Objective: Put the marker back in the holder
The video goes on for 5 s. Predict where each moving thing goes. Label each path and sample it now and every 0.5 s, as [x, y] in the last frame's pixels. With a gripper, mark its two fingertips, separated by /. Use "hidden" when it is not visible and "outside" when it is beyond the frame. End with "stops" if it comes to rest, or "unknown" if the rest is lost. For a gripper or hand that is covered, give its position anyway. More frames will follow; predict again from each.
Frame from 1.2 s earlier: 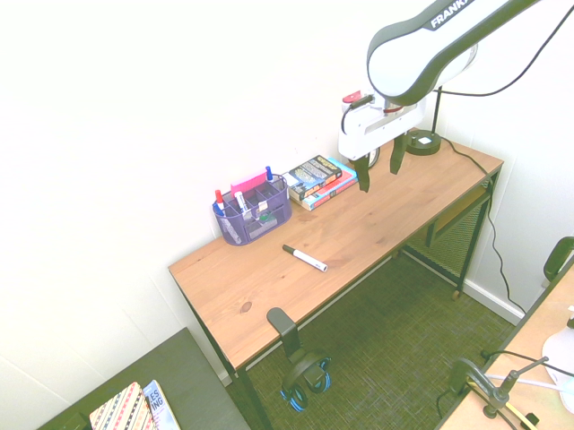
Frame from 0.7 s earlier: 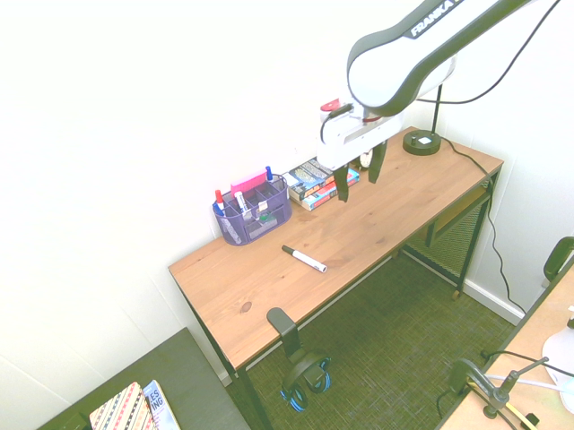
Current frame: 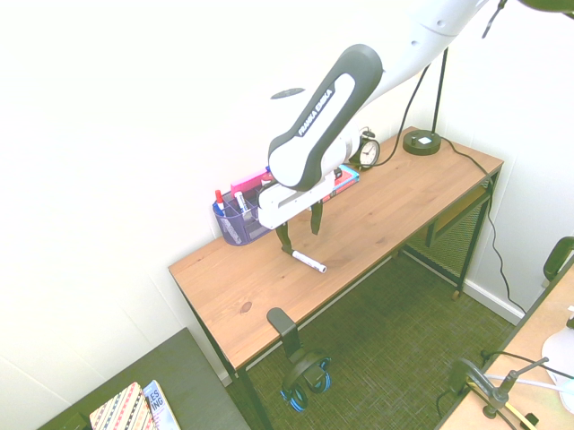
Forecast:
white marker with black cap: [304, 258] [304, 258] [304, 258] [304, 258] [304, 258] [299, 246] [291, 208] [287, 165] [278, 166] [278, 173] [280, 182]
robot gripper: [290, 253]/[315, 234] [289, 264]/[315, 246] [288, 267]/[311, 250] [289, 263]/[305, 251] [292, 258]/[300, 251] [288, 242]/[294, 237] [282, 199]/[289, 196] [281, 152]/[288, 150] [272, 154]/[280, 151] [269, 157]/[282, 152] [265, 159]/[289, 150]

